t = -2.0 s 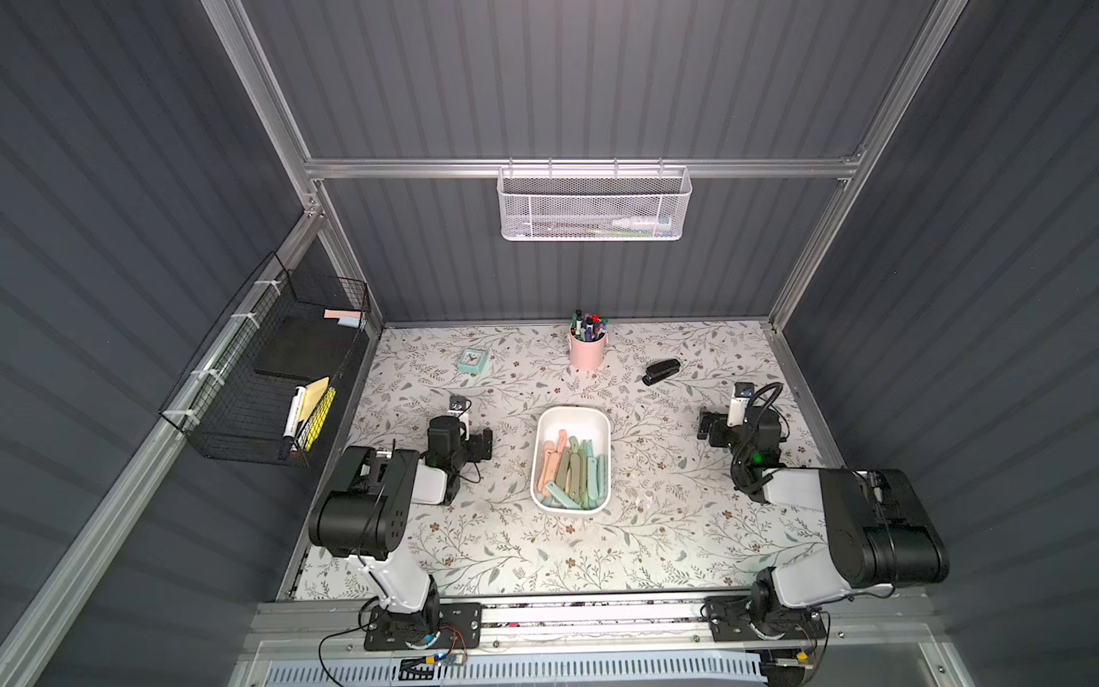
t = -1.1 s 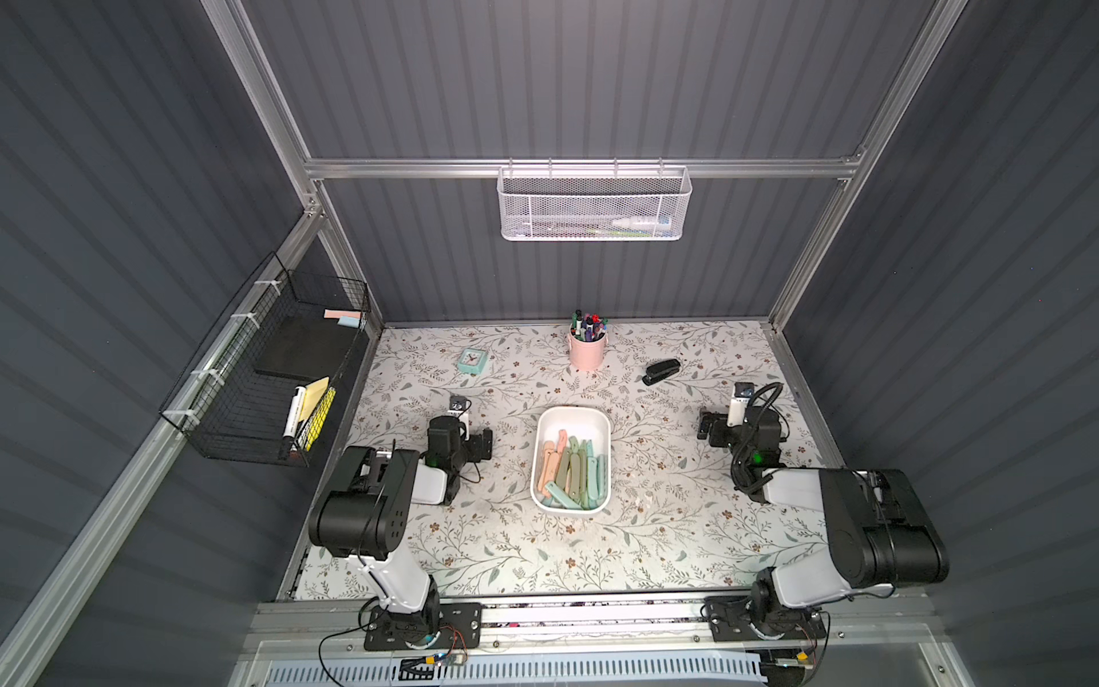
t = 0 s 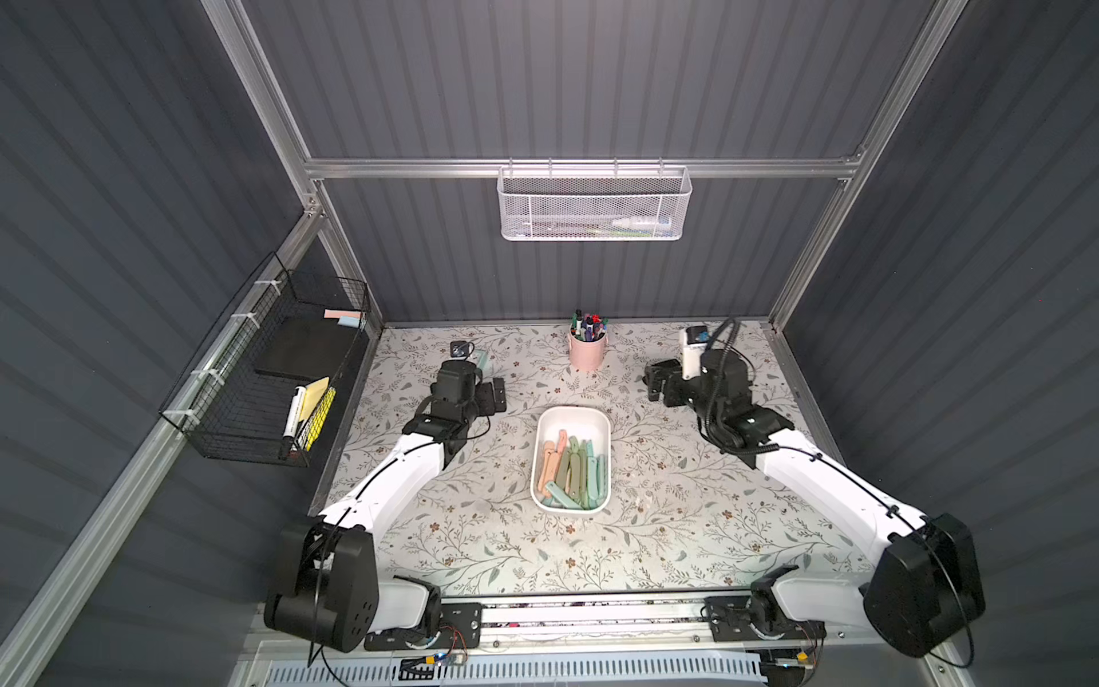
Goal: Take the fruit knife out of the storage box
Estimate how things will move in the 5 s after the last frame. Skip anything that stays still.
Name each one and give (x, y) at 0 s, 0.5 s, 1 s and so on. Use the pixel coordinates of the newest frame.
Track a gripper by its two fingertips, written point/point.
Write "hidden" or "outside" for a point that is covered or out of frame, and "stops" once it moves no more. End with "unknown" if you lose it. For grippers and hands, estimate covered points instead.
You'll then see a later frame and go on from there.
olive green fruit knife: (575, 467) (575, 467) (575, 467) (575, 467) (575, 467) (575, 467) (576, 467) (577, 467) (579, 469) (579, 469) (596, 445)
robot's left gripper: (452, 387)/(495, 382) (473, 397)/(516, 398) (475, 416)/(517, 420) stops
robot's right gripper: (648, 369)/(690, 366) (560, 447)/(590, 429) (559, 480)/(577, 475) (565, 478)/(583, 476) (568, 477)/(584, 475) (572, 474)/(582, 472) (577, 468)/(585, 467) (572, 466)/(585, 463) (573, 472)/(584, 470) (575, 467)/(584, 464) (581, 446)/(590, 445)

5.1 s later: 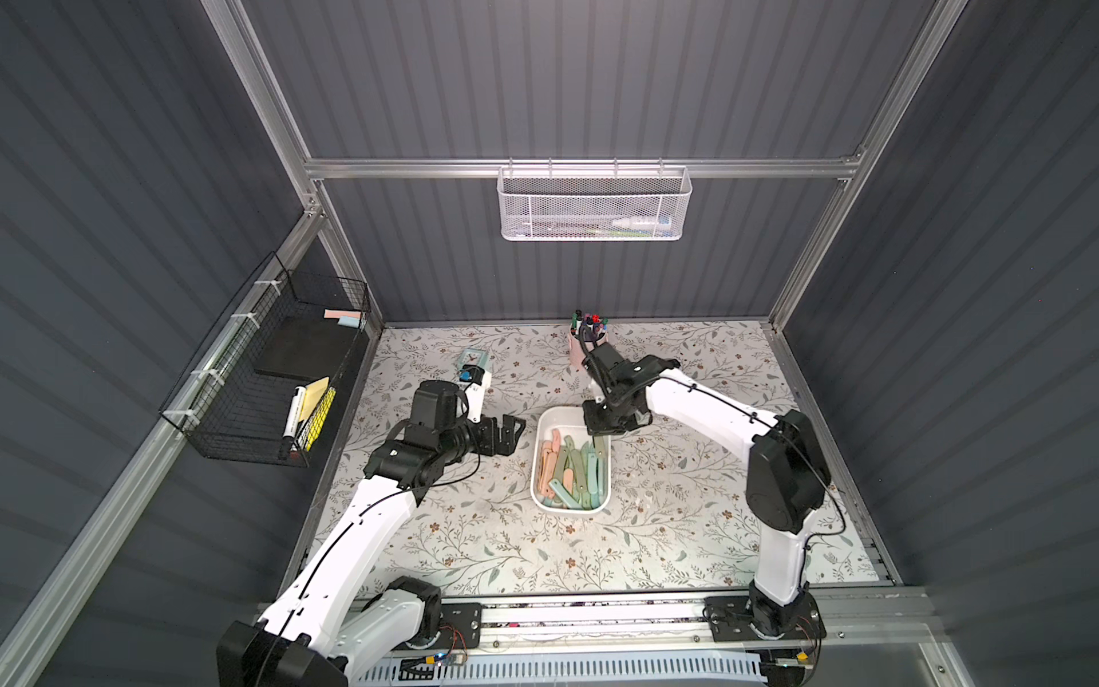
olive green fruit knife: (599, 440) (632, 433) (635, 445) (634, 446) (632, 446) hidden hidden hidden hidden hidden hidden
robot's left gripper: (484, 417)/(524, 422) (515, 425)/(547, 432) (513, 425)/(546, 432) (511, 425)/(545, 431) (510, 424)/(544, 431) (505, 422)/(540, 429) (481, 412)/(522, 418) stops
robot's right gripper: (589, 433)/(598, 432) (634, 424)/(643, 425) (628, 438)/(636, 438) (625, 441)/(635, 441) (622, 440)/(637, 441) (615, 421)/(634, 420) (555, 455)/(573, 449) (541, 492)/(558, 482) (546, 496)/(563, 486) (556, 498)/(569, 491) (559, 495)/(568, 490)

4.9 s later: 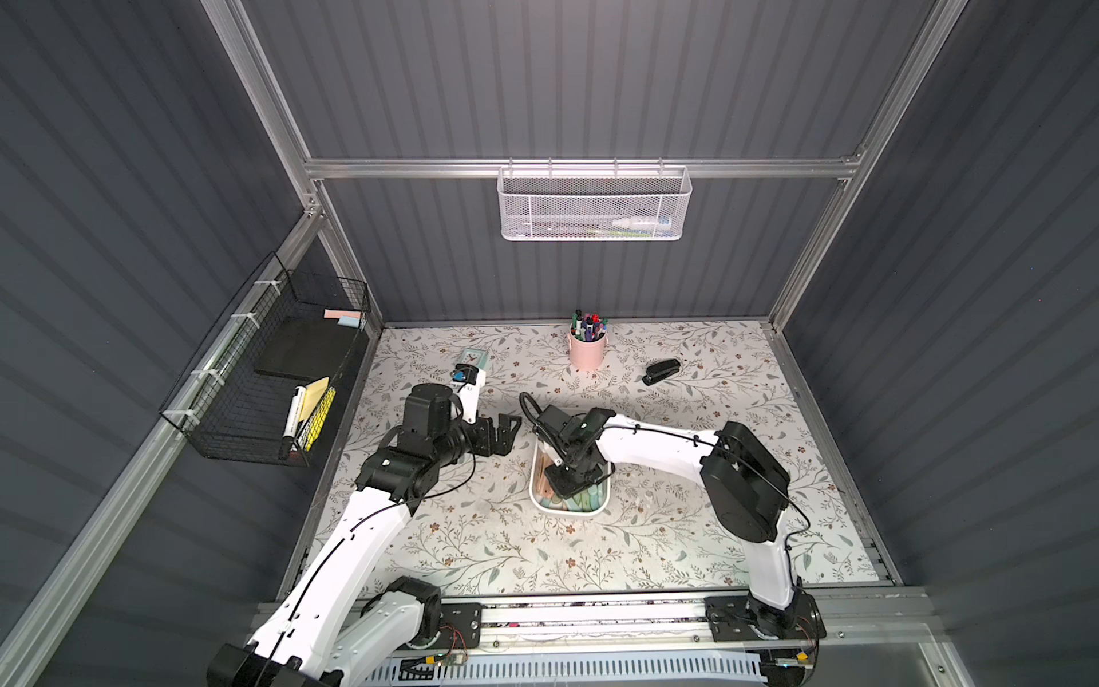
mint green fruit knife: (568, 493) (568, 489) (572, 476) (575, 445) (574, 443) (574, 447) (574, 448) (574, 448) (575, 446) (577, 442) (596, 429)
robot's left gripper: (479, 413)/(520, 419) (479, 413)/(520, 419) (479, 414)/(521, 419) (508, 420)/(542, 429) (513, 424)/(545, 432) (489, 417)/(528, 422) (489, 417)/(528, 422) (489, 417)/(528, 422) (489, 417)/(528, 422) (489, 417)/(528, 422) (518, 421)/(549, 431)
robot's right gripper: (559, 495)/(567, 490) (561, 488)/(570, 483) (564, 473)/(573, 469) (584, 433)/(589, 432) (578, 445)/(589, 438) (568, 454)/(582, 438) (566, 449)/(578, 430) (569, 450)/(578, 435) (571, 447)/(575, 439) (570, 439)/(575, 431) (582, 412)/(590, 406)

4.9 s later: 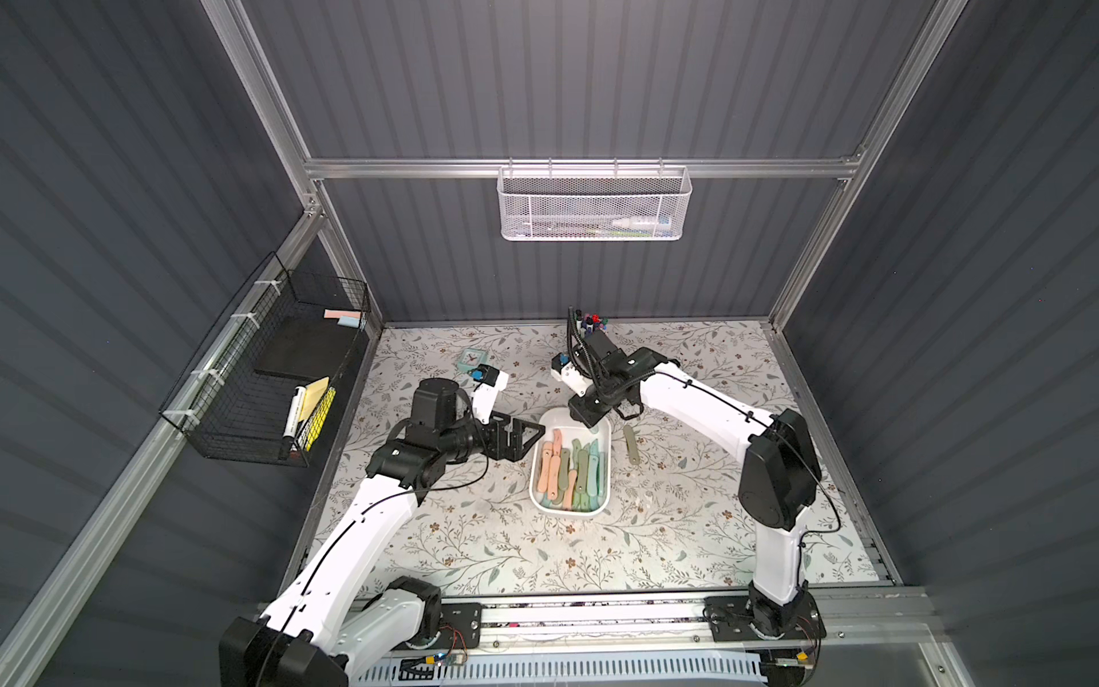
mint green fruit knife: (586, 428) (638, 433) (650, 441) stops
robot's left gripper: (511, 418)/(544, 428) (523, 426)/(553, 435) (523, 425)/(552, 435) (521, 425)/(551, 434) (520, 425)/(550, 434) (503, 418)/(539, 426) (487, 412)/(526, 419) stops
robot's right gripper: (573, 417)/(580, 410) (635, 424)/(644, 421) (638, 438)/(647, 437) (635, 438)/(647, 437) (634, 439)/(648, 437) (624, 417)/(642, 415) (562, 445)/(583, 438) (565, 470)/(587, 466) (571, 475)/(589, 473) (573, 471)/(585, 469) (573, 466)/(582, 465)

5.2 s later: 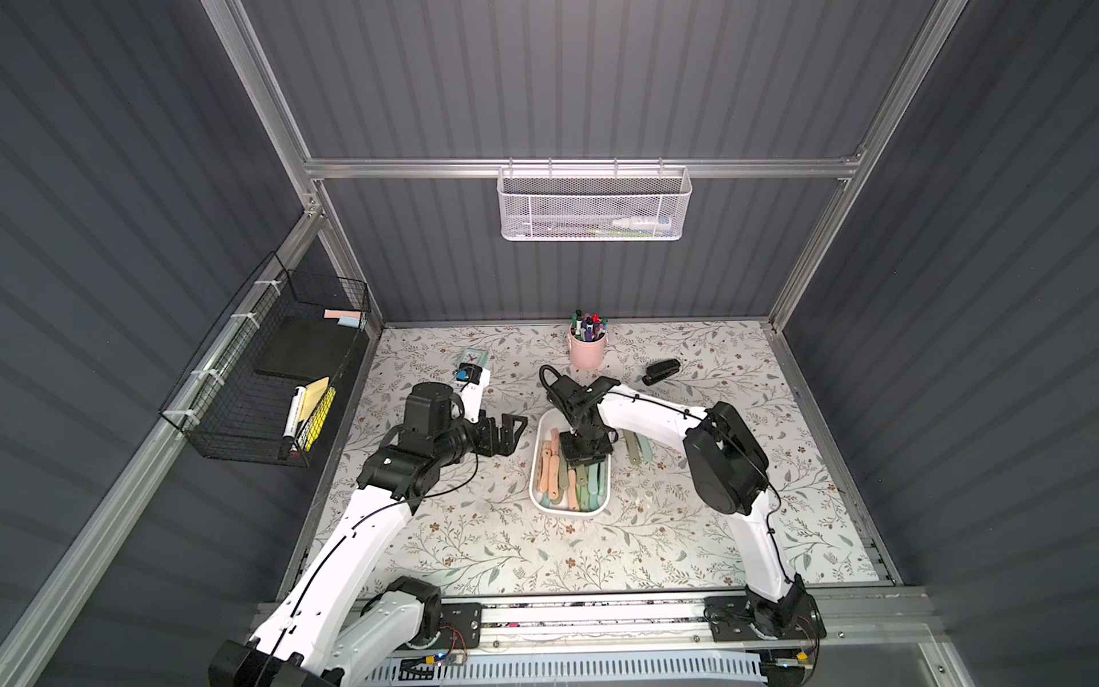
olive green fruit knife: (580, 469) (580, 466) (583, 457) (615, 437) (642, 432) (657, 444) stops
robot's left gripper: (487, 413)/(526, 420) (486, 413)/(526, 419) (487, 413)/(527, 420) (518, 423)/(549, 433) (519, 425)/(550, 434) (513, 425)/(545, 433) (513, 425)/(545, 433) (512, 425)/(545, 432) (508, 423)/(542, 431) (494, 423)/(532, 428) (493, 423)/(531, 428)
robot's right gripper: (572, 467)/(585, 465) (575, 467)/(584, 465) (577, 457)/(586, 455) (588, 428)/(598, 427) (647, 430)/(656, 429) (649, 441)/(658, 441) (643, 438)/(653, 438) (644, 439)/(656, 439) (635, 415)/(650, 416) (586, 424)/(595, 422) (596, 421)/(605, 418)

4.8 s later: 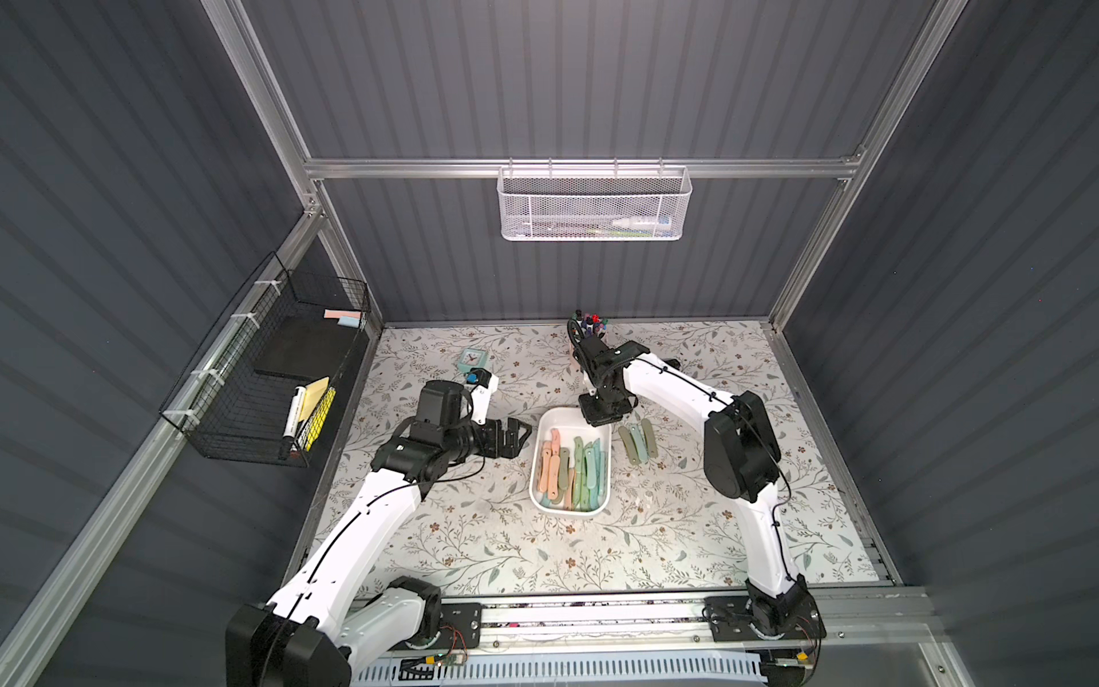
olive green fruit knife: (563, 471) (572, 459) (572, 459) (572, 459) (572, 459) (573, 459) (574, 457) (576, 452) (579, 447) (637, 429) (669, 437)
robot's left gripper: (493, 423)/(531, 428) (493, 423)/(531, 427) (491, 422)/(530, 427) (491, 422)/(529, 427) (491, 422)/(529, 427) (491, 422)/(529, 426) (491, 422)/(529, 426) (491, 422)/(529, 426) (491, 421)/(529, 426) (518, 420)/(549, 431) (522, 423)/(551, 432)
robot's right gripper: (592, 425)/(600, 423) (591, 416)/(601, 412) (554, 434)/(565, 430) (559, 457)/(574, 453) (559, 462)/(575, 459) (565, 462)/(580, 458) (568, 466)/(583, 463) (567, 457)/(574, 455) (572, 447)/(577, 446) (622, 428)/(626, 429) (663, 436)/(667, 438)

